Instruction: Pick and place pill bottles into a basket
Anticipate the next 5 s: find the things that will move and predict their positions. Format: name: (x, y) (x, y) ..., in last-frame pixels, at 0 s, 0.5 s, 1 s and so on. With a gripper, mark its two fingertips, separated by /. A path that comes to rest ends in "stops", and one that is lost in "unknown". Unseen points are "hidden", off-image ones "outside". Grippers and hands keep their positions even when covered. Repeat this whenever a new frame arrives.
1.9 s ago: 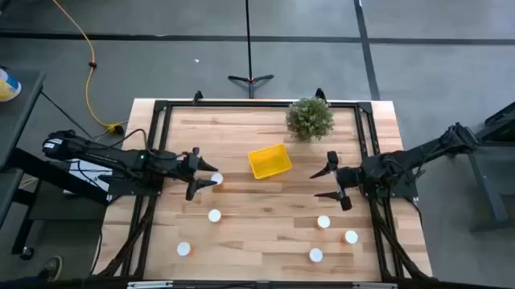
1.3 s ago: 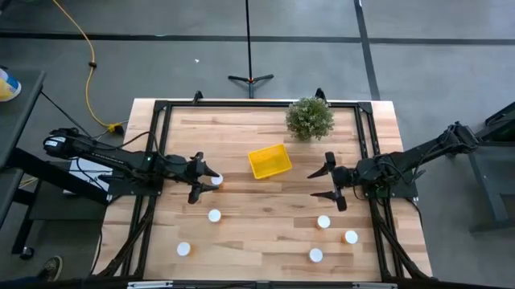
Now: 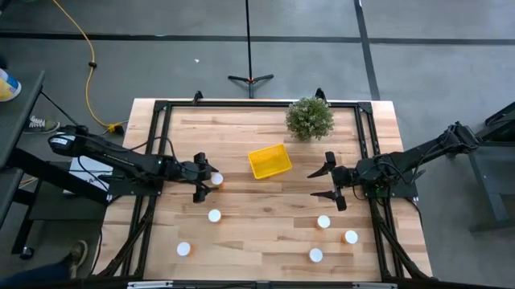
orange pill bottle with white cap: (218, 181) (218, 181) (218, 181) (218, 181) (220, 180) (230, 172) (241, 165) (251, 164) (260, 162) stops
robot's left gripper: (218, 171)/(218, 189) (219, 173)/(219, 189) (220, 173)/(220, 189) (220, 175)/(220, 186) (223, 175)/(223, 187) (235, 168)/(235, 180) (250, 156)/(251, 168) (262, 153)/(262, 165) (262, 158)/(262, 169) (263, 160)/(263, 172) (263, 162)/(263, 174)
robot's right gripper: (310, 194)/(307, 178) (310, 194)/(307, 178) (310, 194)/(307, 178) (310, 194)/(307, 178) (310, 194)/(307, 178) (308, 187)/(307, 172) (307, 180)/(308, 165) stops

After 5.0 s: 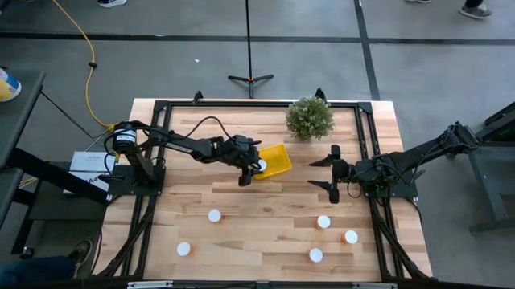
robot's left gripper: (263, 162)/(263, 174) (263, 162)/(263, 175) (263, 163)/(262, 175) (263, 163)/(262, 175) (264, 158)/(262, 178) (256, 160)/(254, 177) (222, 179)/(222, 199) (220, 190)/(221, 212) (230, 190)/(232, 211) (222, 202)/(223, 224) (216, 205)/(217, 227)

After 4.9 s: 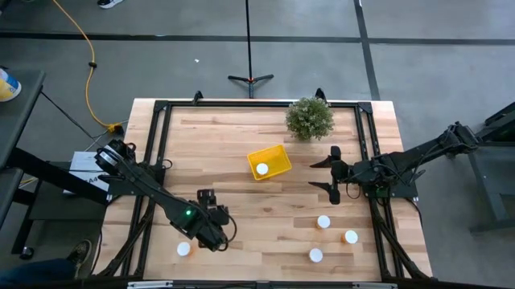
robot's left gripper: (216, 204)/(217, 226) (216, 201)/(217, 221) (216, 203)/(217, 224) (216, 205)/(215, 225) (216, 204)/(216, 225) (217, 204)/(216, 224) (218, 207)/(216, 220) (217, 206)/(216, 219) (222, 200)/(220, 213) (223, 198)/(222, 212) (238, 184)/(237, 197)

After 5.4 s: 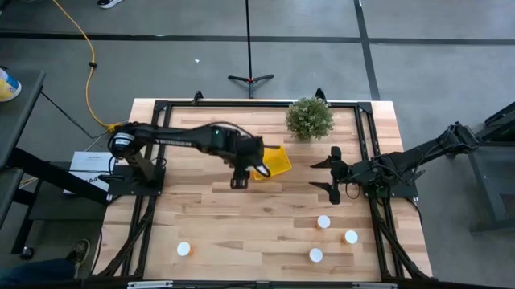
robot's left gripper: (249, 162)/(249, 175) (257, 149)/(257, 161) (257, 149)/(257, 160) (258, 149)/(258, 161) (258, 151)/(258, 163) (250, 152)/(250, 162) (242, 168)/(241, 179) (218, 192)/(217, 205) (203, 213)/(201, 226) (217, 201)/(215, 215) (212, 227)/(205, 250)

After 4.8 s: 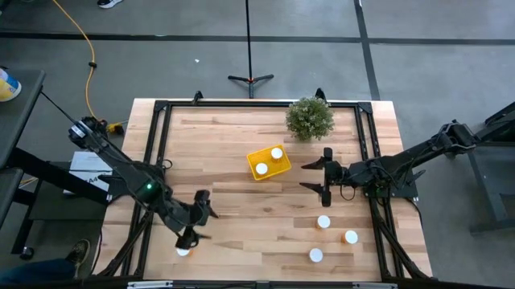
robot's left gripper: (219, 217)/(211, 239) (199, 239)/(195, 259) (188, 240)/(187, 255) (197, 236)/(196, 251) (192, 234)/(191, 258) (185, 237)/(185, 259) (186, 236)/(187, 257) (186, 235)/(186, 257) (187, 236)/(187, 256) (186, 239)/(185, 253) (186, 237)/(186, 251)

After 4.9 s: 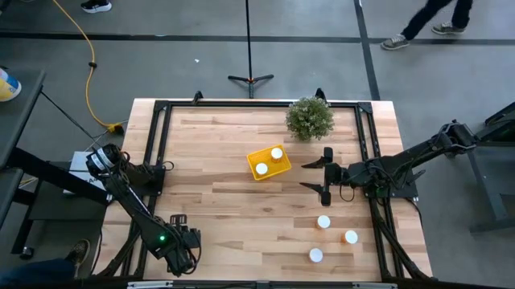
robot's left gripper: (186, 238)/(185, 251) (193, 232)/(192, 245) (206, 223)/(203, 236) (227, 200)/(224, 212) (243, 173)/(241, 185) (253, 156)/(250, 167) (254, 152)/(252, 163) (254, 153)/(252, 164) (254, 155)/(251, 166) (255, 152)/(252, 165) (249, 152)/(248, 164)

